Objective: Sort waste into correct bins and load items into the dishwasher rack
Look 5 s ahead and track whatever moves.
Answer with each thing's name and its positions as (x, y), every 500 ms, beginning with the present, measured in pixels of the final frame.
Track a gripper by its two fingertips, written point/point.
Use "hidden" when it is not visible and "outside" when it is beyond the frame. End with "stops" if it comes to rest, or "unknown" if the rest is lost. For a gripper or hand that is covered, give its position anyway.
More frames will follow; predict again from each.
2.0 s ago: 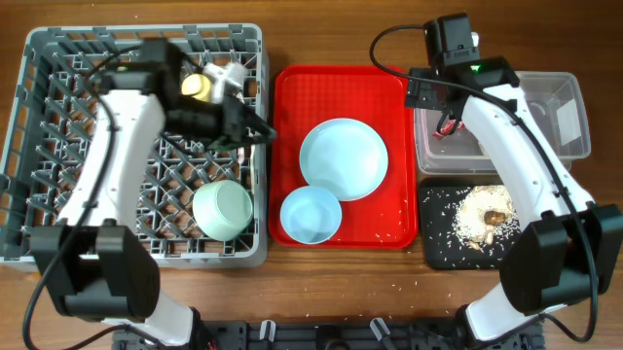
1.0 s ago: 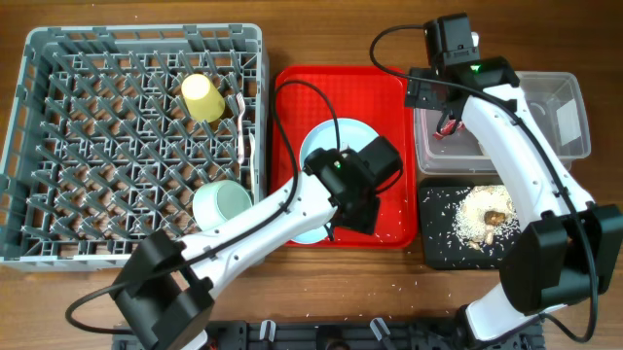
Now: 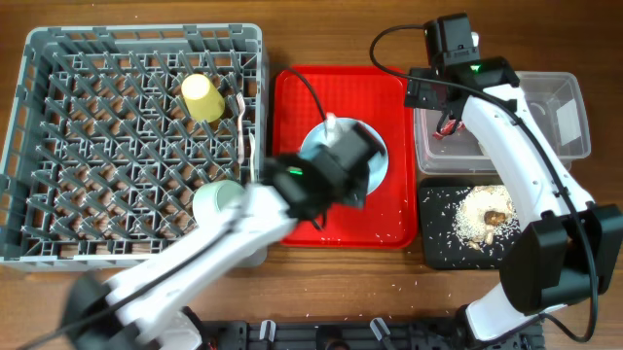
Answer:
light blue bowl: hidden (259, 114) (240, 125) (233, 142) (230, 151) (230, 151) (228, 153) (220, 156) (217, 157) (217, 157) (220, 164)
robot's left gripper: (346, 185)/(346, 185) (260, 102)/(260, 102) (235, 111)/(235, 111) (218, 132)/(219, 129) (201, 143)/(211, 121) (198, 121)/(221, 111) (226, 146)/(226, 146) (184, 136)/(184, 136) (210, 142)/(210, 142) (215, 148)/(215, 148) (216, 169)/(216, 169)

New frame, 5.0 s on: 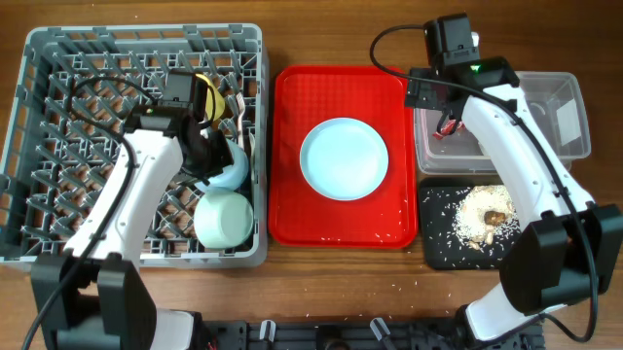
light blue plate: (344, 159) (344, 159) (344, 159) (348, 168) (359, 181) (364, 187) (363, 187) (357, 186) (346, 184) (329, 183) (327, 182)
robot's left gripper: (216, 169)/(216, 169) (214, 155)/(216, 155) (332, 162)/(339, 163) (346, 195)/(350, 195) (354, 218)/(364, 220) (332, 183)/(344, 184) (357, 194)/(369, 197) (353, 208)/(353, 208) (308, 194)/(308, 194) (322, 169)/(329, 169) (356, 188)/(367, 191)

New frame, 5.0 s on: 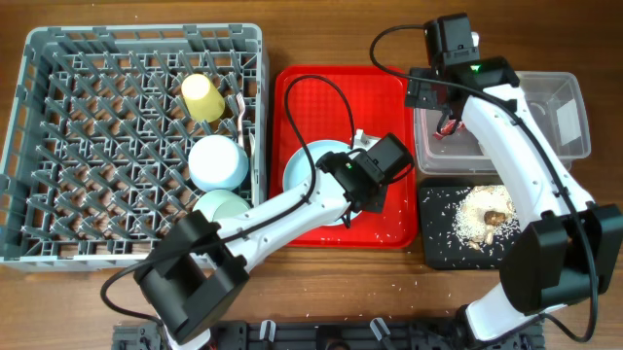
light blue plate: (327, 182) (328, 183) (341, 189) (344, 191) (344, 191) (344, 193) (327, 177) (342, 152) (343, 149) (334, 161) (326, 173)
robot's left gripper: (356, 188)/(367, 191) (359, 192)/(368, 194) (375, 203)/(384, 207) (370, 202)/(382, 206) (381, 210)/(393, 215) (381, 214)/(387, 216) (363, 149)/(365, 149) (253, 114)/(253, 114) (338, 155)/(338, 155) (338, 179)/(338, 179) (315, 194)/(316, 194)

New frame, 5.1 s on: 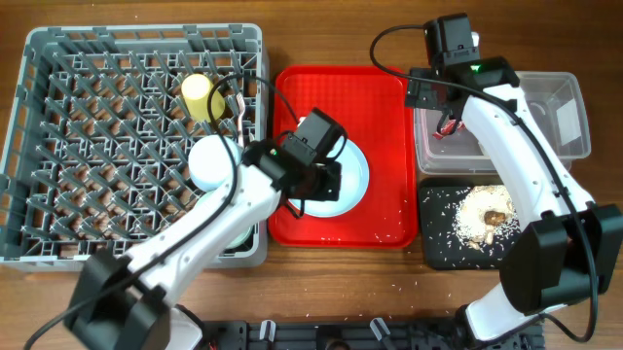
light blue plate: (325, 175) (324, 174) (322, 174) (318, 173) (316, 173) (316, 173) (317, 170) (263, 115) (249, 97) (236, 92) (224, 92)
robot's left gripper: (326, 185)/(326, 185) (364, 176)/(376, 179) (363, 178)/(367, 179) (358, 183)/(361, 184) (355, 186)/(360, 187) (355, 186)/(360, 187) (357, 185)/(357, 185) (271, 84)/(272, 84) (237, 80)/(237, 80) (211, 72)/(211, 72) (205, 71)/(205, 71)

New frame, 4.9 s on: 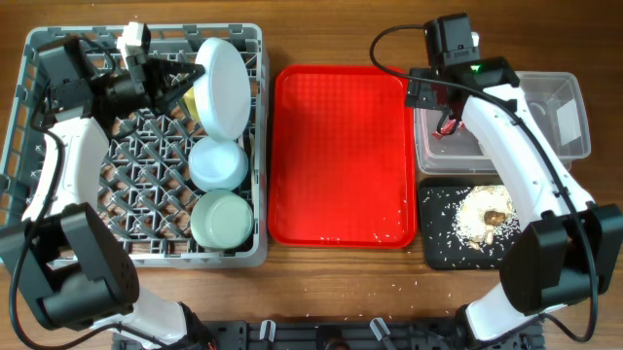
light blue plate: (223, 89) (228, 106) (237, 107) (237, 124) stops
robot's left gripper: (204, 71)/(204, 71) (212, 90)/(212, 90) (230, 86)/(232, 84) (203, 101)/(211, 86) (233, 119)/(234, 118) (250, 134)/(253, 134) (222, 117)/(235, 114) (198, 124)/(250, 113) stops
robot's right gripper: (421, 91)/(472, 95) (421, 91)/(472, 95) (421, 91)/(472, 95) (421, 91)/(472, 95) (421, 91)/(472, 95) (421, 91)/(472, 95) (421, 91)/(472, 95) (421, 91)/(472, 95) (421, 91)/(472, 95) (464, 60)/(531, 72) (574, 152)/outside

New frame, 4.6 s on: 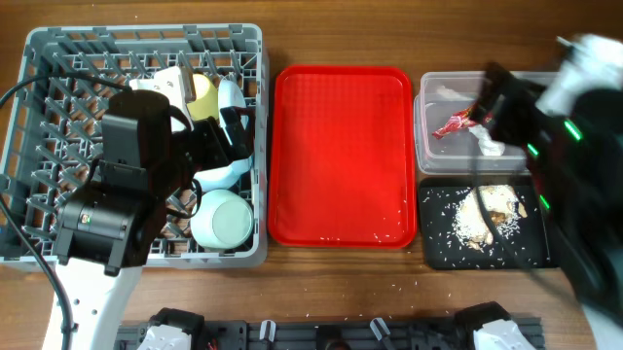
robot's left gripper: (198, 124)/(250, 113) (198, 124)/(250, 113) (198, 124)/(250, 113) (198, 124)/(250, 113) (198, 124)/(250, 113) (172, 178)/(227, 171) (158, 200)/(206, 201) (175, 176)/(219, 178) (170, 187)/(214, 183) stops
robot's right gripper: (488, 65)/(559, 80) (556, 168)/outside (478, 165)/(526, 165) (452, 174)/(495, 179) stops

